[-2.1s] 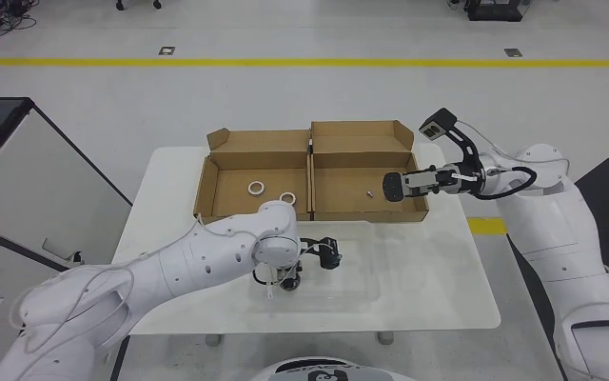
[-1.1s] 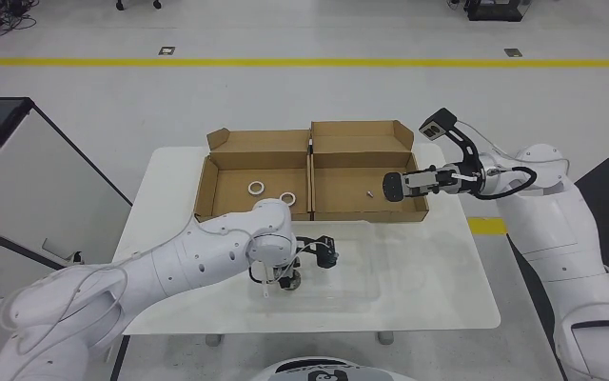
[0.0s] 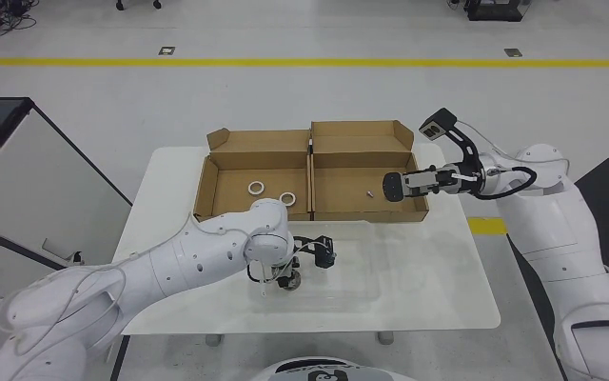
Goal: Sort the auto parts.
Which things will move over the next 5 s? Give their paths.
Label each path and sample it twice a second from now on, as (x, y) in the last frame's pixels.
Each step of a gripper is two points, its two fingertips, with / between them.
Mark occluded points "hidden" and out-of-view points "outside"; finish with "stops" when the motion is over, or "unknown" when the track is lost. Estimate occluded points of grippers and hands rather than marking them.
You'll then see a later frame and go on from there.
round metal flange: (291, 280) (291, 280) (292, 280) (300, 269) (310, 250) (306, 231) (308, 231) (296, 202) (280, 165) (256, 117) (211, 87)
robot's left gripper: (288, 265)/(288, 289) (289, 266)/(288, 289) (290, 274)/(290, 281) (297, 262)/(297, 270) (306, 244)/(307, 251) (303, 226)/(305, 233) (305, 225)/(306, 232) (290, 188)/(289, 192) (289, 180)/(286, 184) (267, 118)/(259, 121) (205, 79)/(189, 82)

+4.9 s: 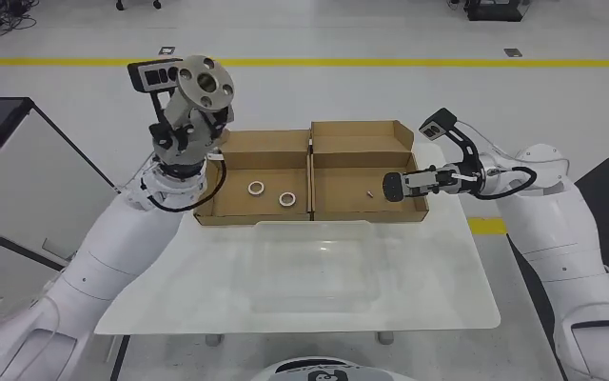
round metal flange: (206, 83) (232, 105) (234, 116) (223, 116) (215, 114) (206, 112) (222, 103) (244, 92) (266, 82) (266, 115) (266, 147)
robot's left gripper: (214, 84)/(198, 87) (217, 89)/(202, 92) (262, 122)/(253, 127) (195, 95)/(177, 100) (235, 112)/(224, 117) (234, 118)/(221, 123) (195, 105)/(177, 110) (208, 102)/(191, 106) (267, 83)/(261, 84) (289, 137)/(290, 139) (275, 157)/(278, 159)

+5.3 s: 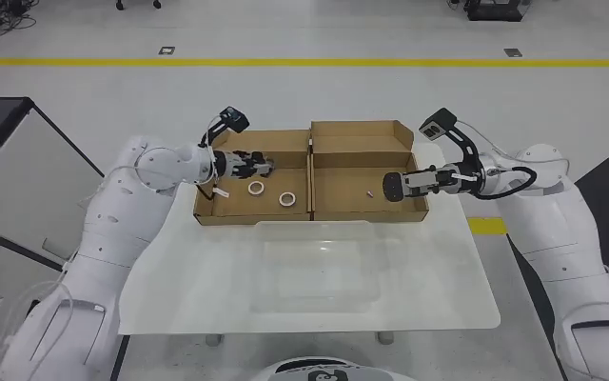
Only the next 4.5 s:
round metal flange: (266, 167) (256, 172) (244, 179) (234, 186) (232, 189) stops
robot's left gripper: (263, 164)/(267, 167) (249, 169)/(253, 172) (239, 176)/(243, 179) (229, 182)/(233, 185) (227, 183)/(235, 189) (218, 166)/(248, 191) (256, 144)/(279, 172) (255, 148)/(274, 179) (254, 156)/(272, 188) (254, 156)/(272, 188)

